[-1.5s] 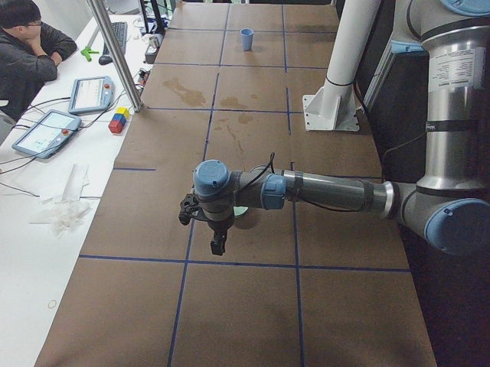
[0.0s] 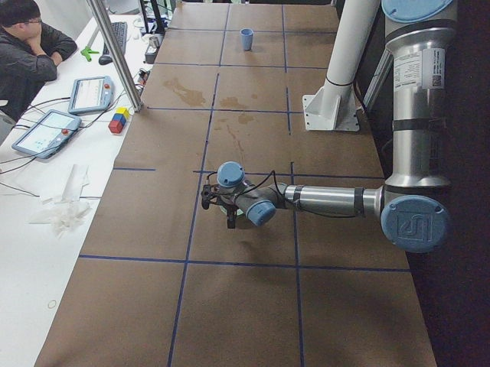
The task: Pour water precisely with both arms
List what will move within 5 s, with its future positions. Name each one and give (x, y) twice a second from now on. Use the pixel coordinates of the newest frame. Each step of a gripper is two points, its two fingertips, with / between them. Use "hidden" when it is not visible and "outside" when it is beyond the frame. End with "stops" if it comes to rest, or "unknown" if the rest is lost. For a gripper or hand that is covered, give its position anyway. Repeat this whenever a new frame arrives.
light green bowl: (234, 207) (232, 200) (230, 192) (224, 170) (220, 129) (235, 106) stops
robot's left gripper: (232, 225)/(234, 204) (236, 221)/(236, 208) (237, 213)/(237, 213) (224, 182)/(224, 182) (223, 135)/(223, 135) (237, 115)/(237, 115) (238, 113)/(238, 113) (237, 117)/(237, 115) (231, 114)/(231, 99) (226, 127)/(228, 111) (226, 131)/(229, 116)
robot's right gripper: (245, 1)/outside (246, 1)/outside (245, 1)/outside (245, 1)/outside (244, 1)/outside (243, 2)/outside (242, 2)/outside (242, 2)/outside (242, 2)/outside (240, 3)/outside (244, 13)/(242, 7)

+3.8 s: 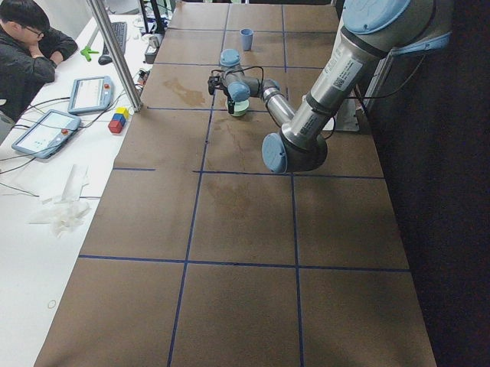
robot's left gripper: (233, 114)/(233, 103) (227, 122)/(228, 106) (226, 131)/(229, 115) (226, 132)/(229, 117) stops
robot's right gripper: (242, 2)/outside (240, 2)/outside (242, 9)/(241, 3) (248, 21)/(247, 14) (250, 29)/(248, 22) (252, 35)/(250, 28) (253, 39)/(250, 31) (250, 42)/(248, 34) (247, 43)/(245, 36) stops

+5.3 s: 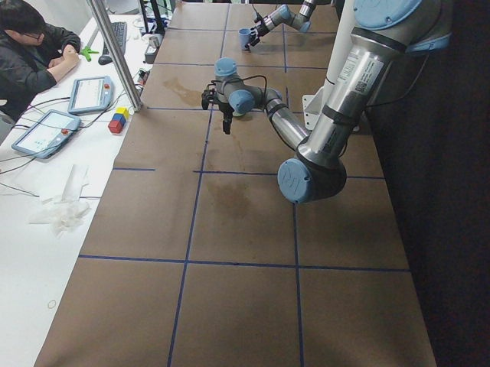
blue cup: (245, 39) (244, 37) (243, 35) (238, 38) (231, 43) (226, 46) hidden hidden hidden hidden hidden
robot's right gripper: (244, 46)/(243, 39) (243, 45)/(242, 39) (242, 43)/(240, 37) (239, 42)/(235, 34) (231, 50)/(227, 41) (223, 61)/(219, 51) (226, 75)/(222, 63) (231, 84)/(227, 72) stops

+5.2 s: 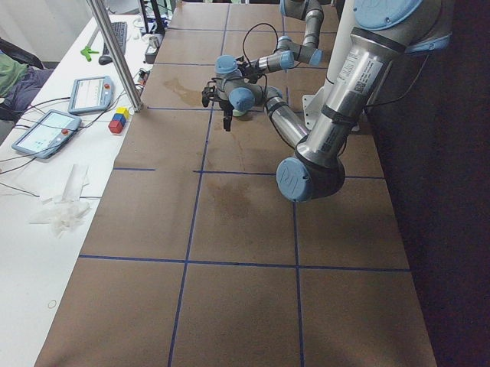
blue cup: hidden hidden hidden hidden hidden hidden hidden (236, 54) (235, 50) (234, 43) (234, 36)
robot's right gripper: (231, 81)/(226, 68) (231, 81)/(226, 68) (232, 81)/(226, 68) (232, 81)/(226, 68) (231, 81)/(226, 68) (231, 81)/(226, 67) (232, 81)/(228, 68) (235, 70)/(231, 59) (232, 59)/(231, 49) (233, 48)/(232, 40) (232, 45)/(231, 37)

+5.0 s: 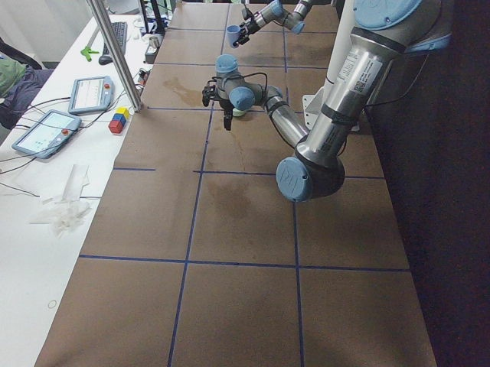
robot's right gripper: (232, 45)/(231, 37) (233, 46)/(232, 39) (234, 47)/(232, 40) (234, 48)/(233, 40) (234, 48)/(233, 40) (235, 48)/(233, 39) (236, 46)/(234, 38) (242, 45)/(240, 38) (251, 41)/(247, 35) (252, 31)/(248, 26) (245, 19)/(242, 13)

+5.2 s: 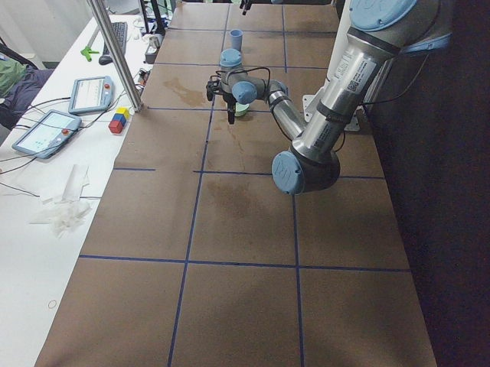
light green bowl: (238, 108) (238, 108) (238, 108) (238, 108) (238, 107) (237, 107) (229, 109) (217, 111) hidden hidden hidden
robot's left gripper: (232, 124)/(232, 109) (232, 118)/(232, 104) (234, 116)/(232, 102) (238, 119)/(237, 106) (239, 119)/(238, 109) (240, 115)/(240, 115) (234, 113)/(234, 112) (220, 121)/(220, 121) (210, 155)/(210, 154) (221, 190)/(222, 190) (229, 208)/(229, 208)
robot's right gripper: (242, 15)/(239, 9) (240, 5)/outside outside stops

